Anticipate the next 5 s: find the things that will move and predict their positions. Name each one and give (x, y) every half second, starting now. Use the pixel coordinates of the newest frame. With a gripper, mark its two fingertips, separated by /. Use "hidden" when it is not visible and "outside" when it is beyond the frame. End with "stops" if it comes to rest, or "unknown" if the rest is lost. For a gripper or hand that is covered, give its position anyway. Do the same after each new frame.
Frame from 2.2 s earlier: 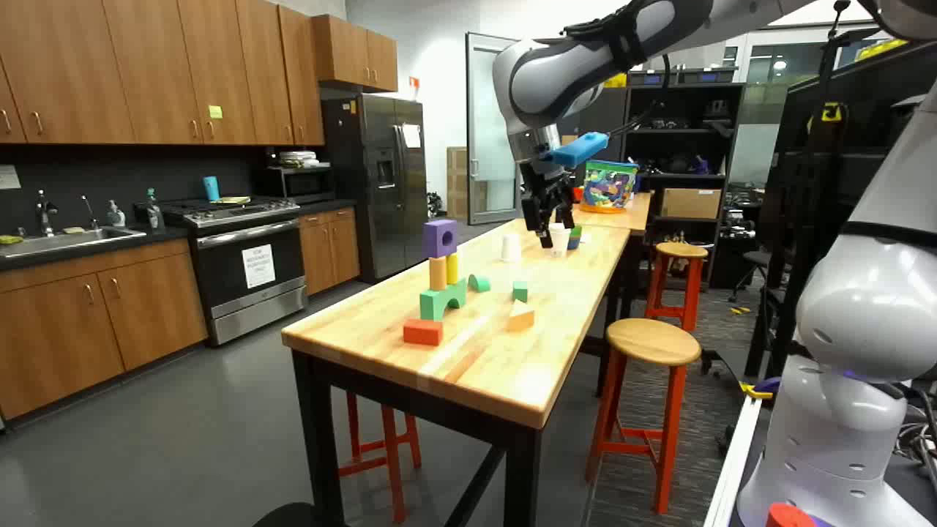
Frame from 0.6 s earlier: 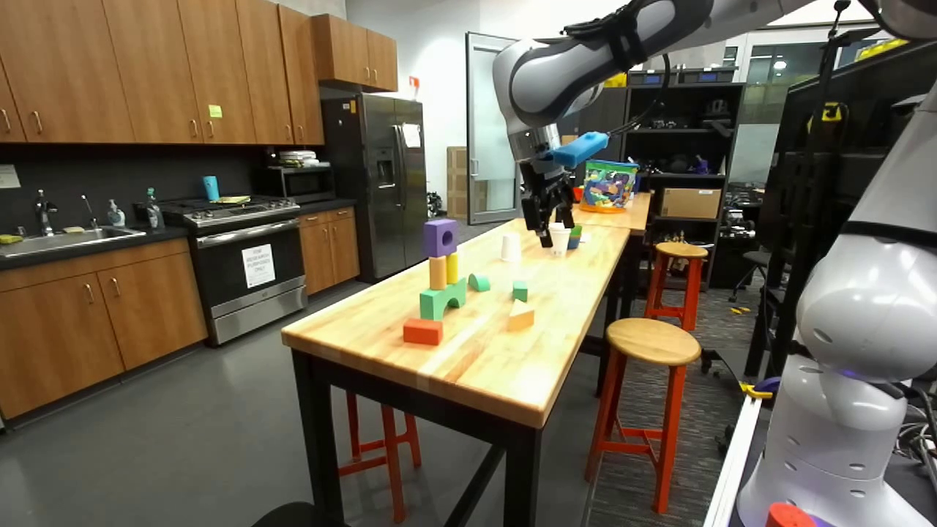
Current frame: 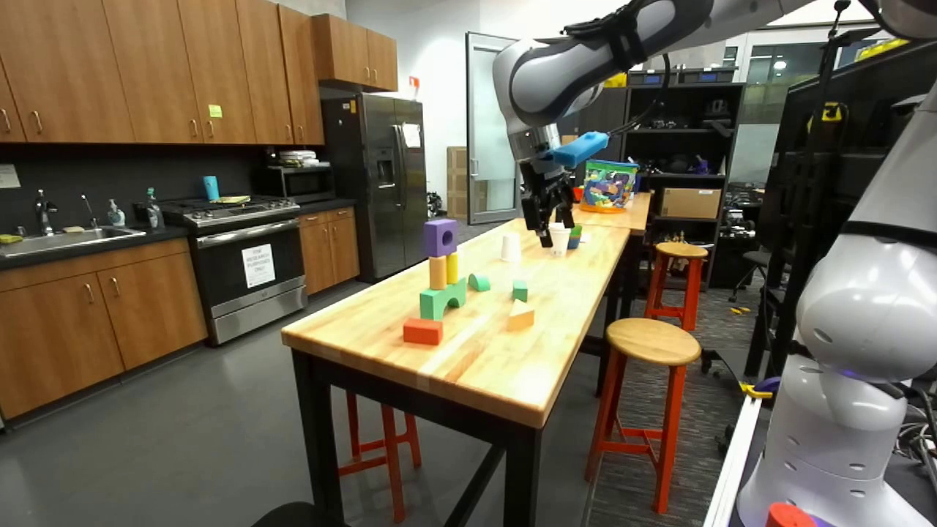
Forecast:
gripper: (569, 231)/(548, 249) (569, 231)/(548, 249) (569, 231)/(548, 249) (568, 233)/(548, 251) (560, 248)/(542, 267) (545, 253)/(526, 271) (534, 254)/(517, 275) (522, 262)/(507, 286) (509, 269)/(490, 289) (498, 272)/(475, 289) (488, 278)/(469, 299)

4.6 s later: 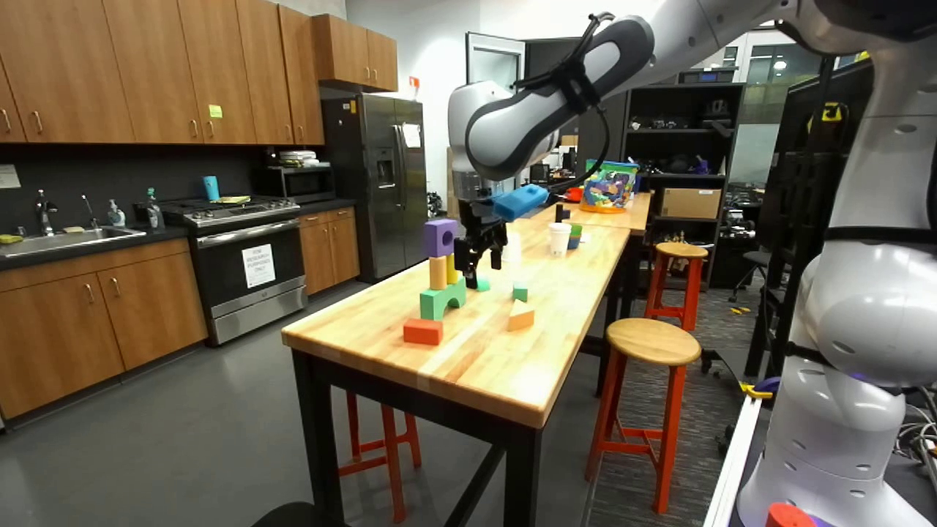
gripper: (495, 272)/(472, 289) (487, 282)/(469, 304) (479, 299)/(464, 323) (473, 302)/(459, 328) (474, 299)/(459, 325) (474, 299)/(459, 325) (474, 299)/(459, 325) (472, 301)/(458, 327) (452, 302)/(437, 328) (442, 306)/(426, 331) (440, 309)/(423, 334)

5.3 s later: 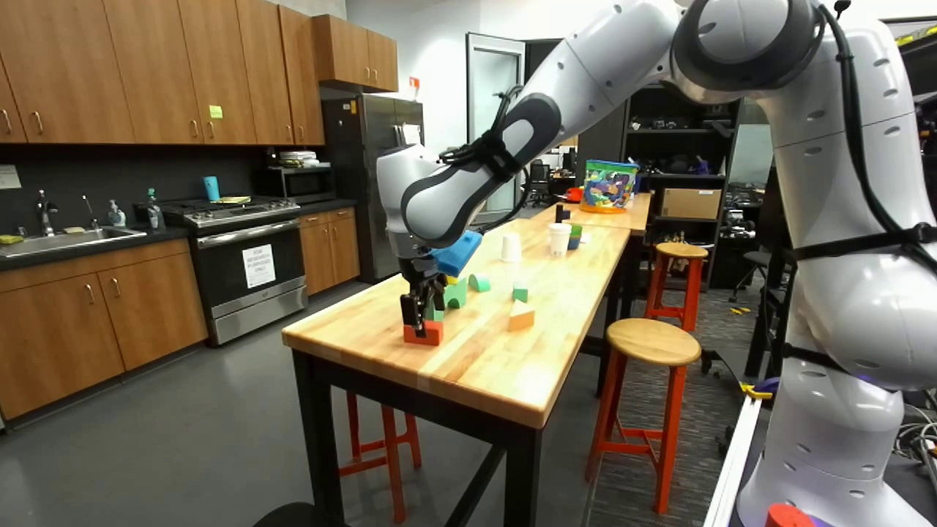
red rectangular block: (423, 332) (423, 332) (423, 332) (420, 334) (420, 335) (420, 335) (420, 335) (418, 336) (416, 335) (422, 316) (433, 292)
gripper: (439, 312)/(423, 337) (441, 321)/(424, 346) (433, 322)/(416, 347) (426, 323)/(409, 349) (425, 325)/(408, 351) (431, 329)/(415, 355) (433, 330)/(416, 355) (425, 330)/(408, 355) (413, 334)/(406, 345) (421, 314)/(415, 325) (429, 288)/(426, 299)

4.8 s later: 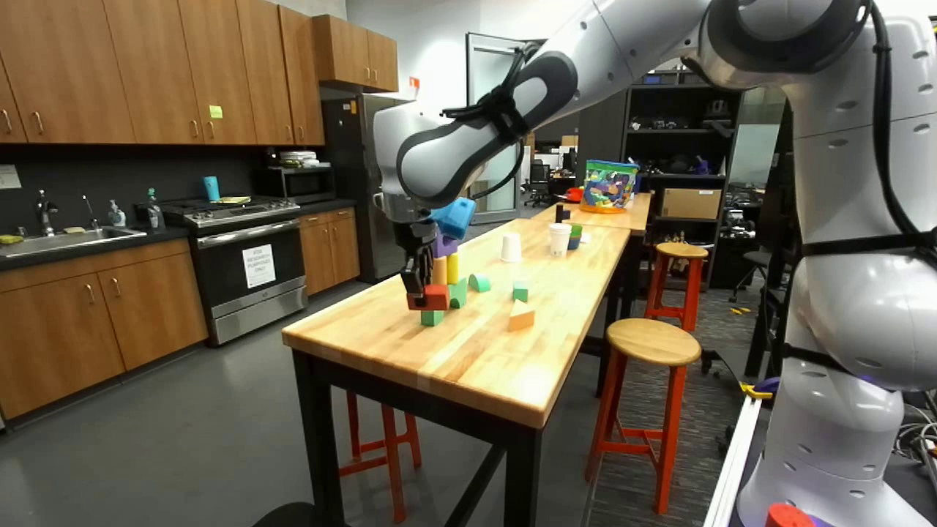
red rectangular block: (429, 297) (439, 285) (447, 279) (453, 257) (456, 248) (458, 247) (458, 247) (454, 235) (448, 218) (447, 206) (456, 198)
gripper: (426, 296)/(421, 306) (434, 283)/(434, 294) (440, 282)/(444, 292) (446, 254)/(450, 264) (448, 246)/(456, 256) (450, 247)/(458, 257) (450, 247)/(458, 257) (444, 233)/(451, 244) (437, 215)/(447, 225) (432, 209)/(445, 217) (446, 197)/(460, 203)

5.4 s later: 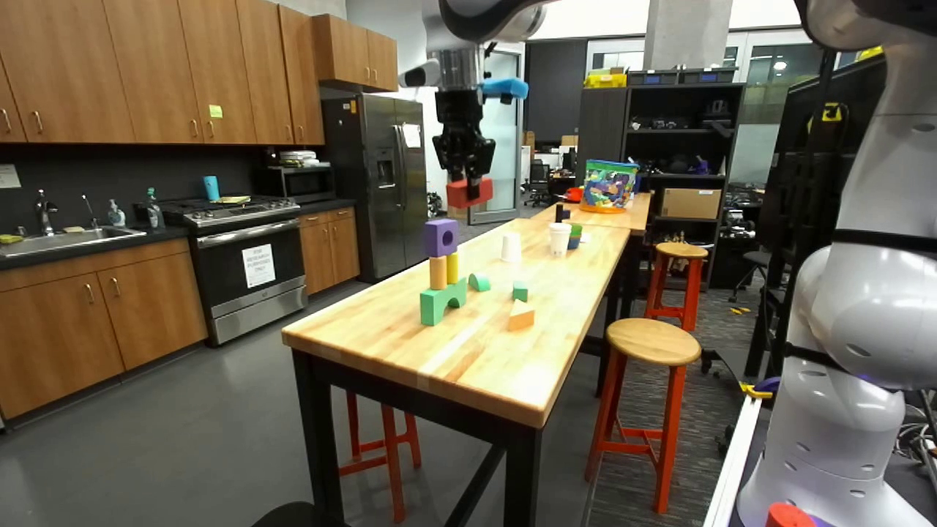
red rectangular block: (470, 193) (469, 195) (466, 200) (451, 200) (437, 190) (433, 188) (429, 187) (432, 185) (440, 187) (442, 191) (435, 197)
gripper: (459, 197)/(473, 201) (459, 198)/(472, 201) (455, 203)/(468, 208) (445, 209)/(455, 214) (423, 185)/(434, 192) (418, 182)/(429, 189) (419, 185)/(428, 191) (422, 187)/(432, 193) (431, 187)/(441, 193) (439, 193)/(450, 199) (429, 196)/(440, 201)

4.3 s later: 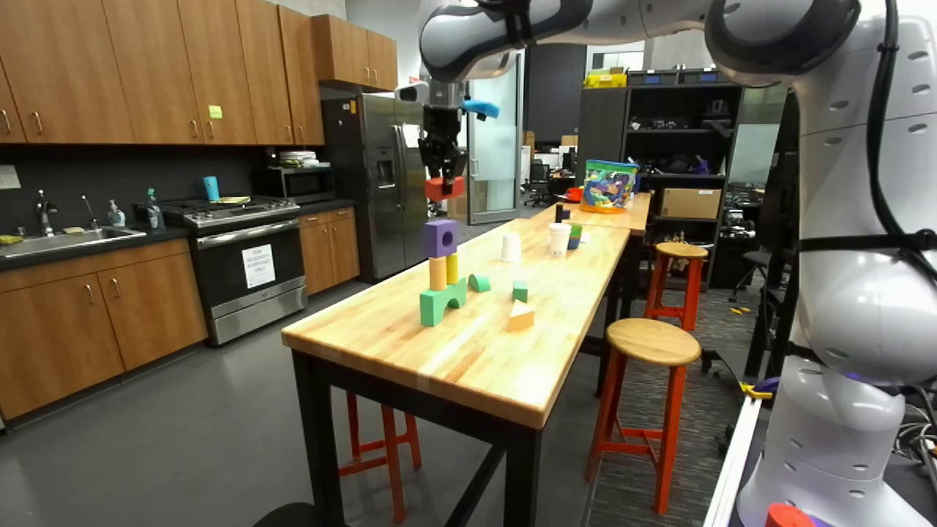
red rectangular block: (445, 189) (438, 194) (432, 200) (427, 202) (424, 190) (426, 184) (429, 183) (430, 186) (432, 190) (433, 197) (427, 202)
gripper: (436, 190)/(447, 195) (436, 196)/(446, 201) (423, 199)/(434, 204) (420, 205)/(430, 210) (416, 188)/(426, 193) (419, 184)/(429, 189) (423, 184)/(432, 189) (424, 186)/(433, 191) (425, 190)/(435, 195) (427, 197)/(437, 202) (420, 203)/(429, 207)

